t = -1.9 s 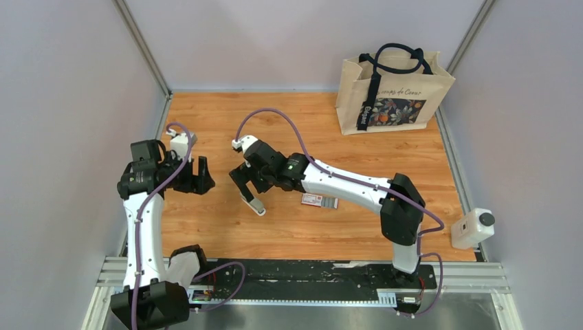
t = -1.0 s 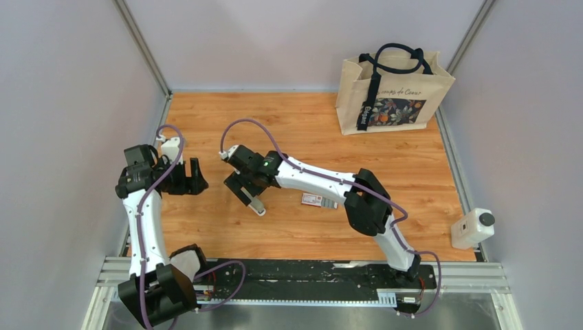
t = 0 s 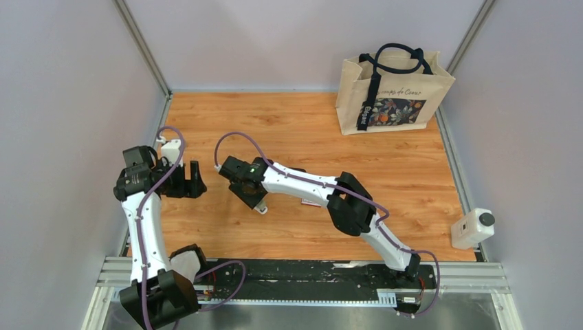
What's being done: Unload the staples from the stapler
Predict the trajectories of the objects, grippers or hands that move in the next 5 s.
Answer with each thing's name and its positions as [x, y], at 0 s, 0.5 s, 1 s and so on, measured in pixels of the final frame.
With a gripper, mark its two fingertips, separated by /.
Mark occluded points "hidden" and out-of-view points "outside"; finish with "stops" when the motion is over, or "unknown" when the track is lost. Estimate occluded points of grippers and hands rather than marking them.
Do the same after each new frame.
grey-green stapler: [255, 201] [252, 199] [241, 176] [242, 177] [244, 183] [246, 187] [249, 188] [250, 189] [251, 190] [256, 197] [260, 199]
robot's left gripper: [184, 187]/[205, 188] [188, 190]/[209, 193] [198, 186]/[216, 193] [218, 192]/[229, 208] [226, 193]/[235, 209] [233, 195]/[239, 210] [232, 197]/[237, 209] [232, 197]/[236, 206] [232, 200]/[234, 203] [230, 199]/[230, 200] [232, 192]/[233, 194]
robot's right gripper: [255, 204]/[260, 198] [252, 200]/[257, 195] [246, 179]/[253, 176] [249, 179]/[255, 177] [251, 189]/[258, 188] [248, 191]/[254, 190] [249, 193]/[255, 192] [248, 192]/[254, 192] [248, 196]/[253, 195] [257, 210]/[263, 208] [264, 212]/[270, 209]

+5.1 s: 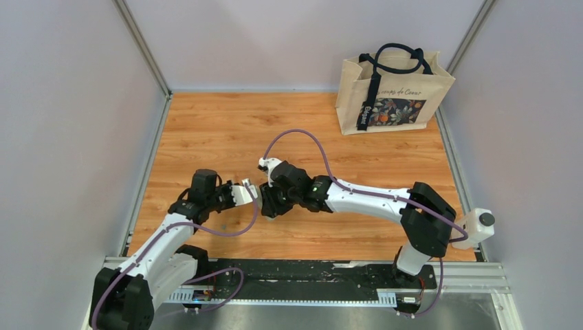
grey-green stapler: [261, 200] [256, 193] [254, 194] [246, 199] stops
robot's left gripper: [232, 192]/[232, 194] [232, 186]/[238, 202] [202, 167]/[220, 176] [201, 172]/[221, 179] [199, 174]/[220, 181] [218, 177]/[236, 187] [231, 177]/[248, 188] [232, 176]/[249, 186] [232, 176]/[250, 186] [236, 177]/[253, 188] [248, 183]/[262, 194]
robot's right gripper: [264, 212]/[270, 208] [258, 194]/[265, 191] [254, 194]/[261, 191] [245, 199]/[251, 196] [237, 206]/[261, 197] [288, 167]/[311, 156] [290, 176]/[309, 161] [290, 182]/[304, 169] [289, 179]/[296, 172] [284, 179]/[290, 176] [286, 178]/[293, 179]

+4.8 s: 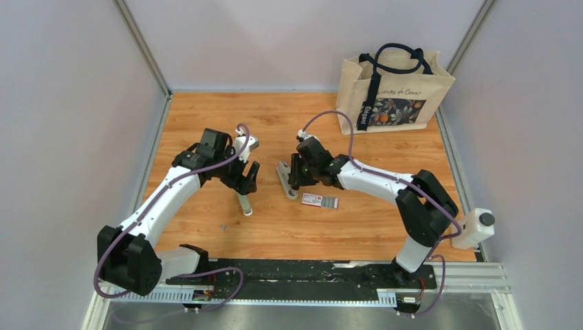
black and silver stapler: [287, 180] [282, 184] [280, 183] [284, 186] [285, 186] [278, 178] [273, 174] [271, 173] [275, 179] [285, 186] [289, 193]
robot's left gripper: [241, 178]/[256, 189] [256, 188]/[268, 198] [256, 181]/[269, 191] [252, 182]/[265, 192] [249, 182]/[263, 193] [251, 188]/[262, 196] [256, 186]/[266, 196] [262, 195]/[265, 198] [258, 193]/[259, 195] [260, 180]/[261, 181] [259, 182]/[260, 184]
robot's right gripper: [289, 182]/[296, 182] [285, 182]/[291, 184] [280, 186]/[287, 187] [279, 192]/[289, 191] [281, 193]/[288, 192] [276, 187]/[283, 188] [266, 182]/[272, 184] [264, 186]/[270, 188] [272, 197]/[277, 199] [288, 209]/[294, 208] [293, 225]/[299, 222]

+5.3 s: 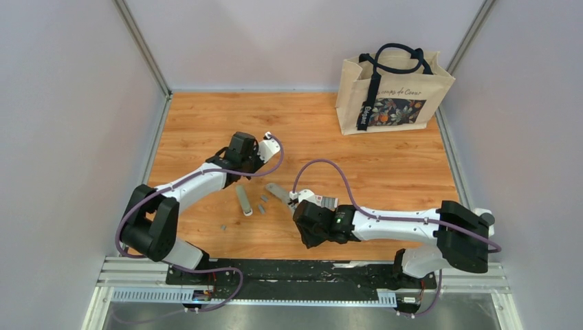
black and silver stapler: [285, 198] [280, 187] [271, 173] [268, 170] stops
robot's left gripper: [253, 164]/[254, 165] [253, 162]/[254, 164] [229, 159]/[231, 160] [232, 172]/[239, 176] [236, 179]/[242, 186] [256, 209]/[254, 221] [268, 210]/[261, 222] [269, 206]/[262, 216] [268, 208]/[261, 218] [266, 207]/[260, 213] [267, 207]/[264, 211]
robot's right gripper: [305, 240]/[310, 237] [286, 193]/[293, 190] [275, 181]/[281, 178] [268, 177]/[277, 171] [265, 173]/[287, 162] [310, 171]/[334, 167] [323, 170]/[346, 168] stops

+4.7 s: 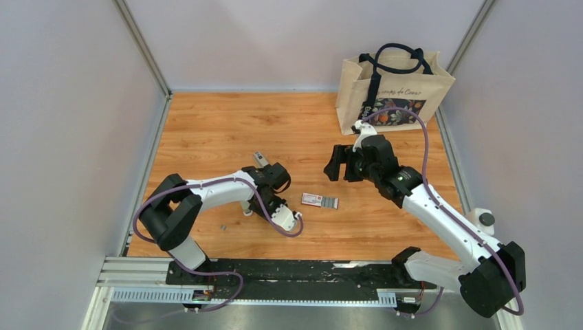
long staple strip: hidden hidden hidden [291, 139] [303, 131] [307, 125] [309, 130] [309, 131] hidden hidden [314, 134]
robot's left gripper: [266, 206]/[262, 212] [267, 207]/[264, 211] [269, 203]/[269, 203] [295, 157]/[295, 157] [305, 122]/[305, 122] [307, 118]/[307, 118] [309, 122]/[309, 122] [309, 123]/[309, 123] stops
robot's right gripper: [325, 170]/[347, 168] [325, 170]/[346, 169] [326, 170]/[347, 169] [327, 163]/[348, 161] [317, 160]/[332, 155] [315, 134]/[324, 130] [312, 127]/[316, 126] [310, 125]/[313, 125] [306, 129]/[308, 129] [307, 132]/[308, 132] [308, 134]/[309, 134]

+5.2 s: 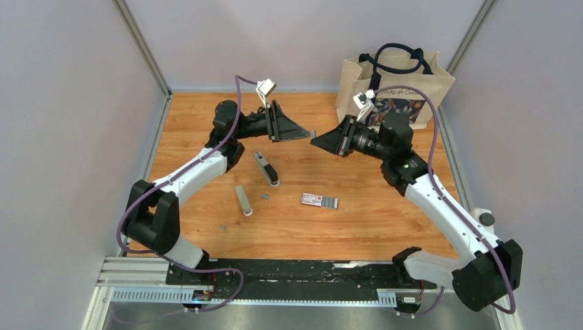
red and white staple box: [320, 201] [320, 201] [320, 201] [320, 201] [320, 201] [319, 202] [310, 206] [302, 214] stops
long staple strip: [314, 134] [347, 148] [358, 148] [358, 148] [358, 148] [358, 149] [355, 155] hidden hidden hidden hidden
robot's left gripper: [310, 133]/[311, 133] [307, 155]/[314, 168] [307, 191]/[305, 210] [313, 191]/[311, 210] [317, 195]/[316, 208] [316, 200]/[315, 209] [303, 206]/[302, 215] [294, 210]/[295, 228] [282, 182]/[287, 200] [259, 182]/[267, 197] [257, 187]/[265, 200]
robot's right gripper: [312, 140]/[313, 140] [345, 155]/[347, 155] [359, 154]/[360, 155] [357, 154]/[358, 154] [358, 153]/[359, 153] [357, 154]/[359, 155] [353, 164]/[354, 164] [338, 183]/[339, 183] [322, 204]/[324, 203] [311, 219]/[313, 218] [307, 220]/[309, 219]

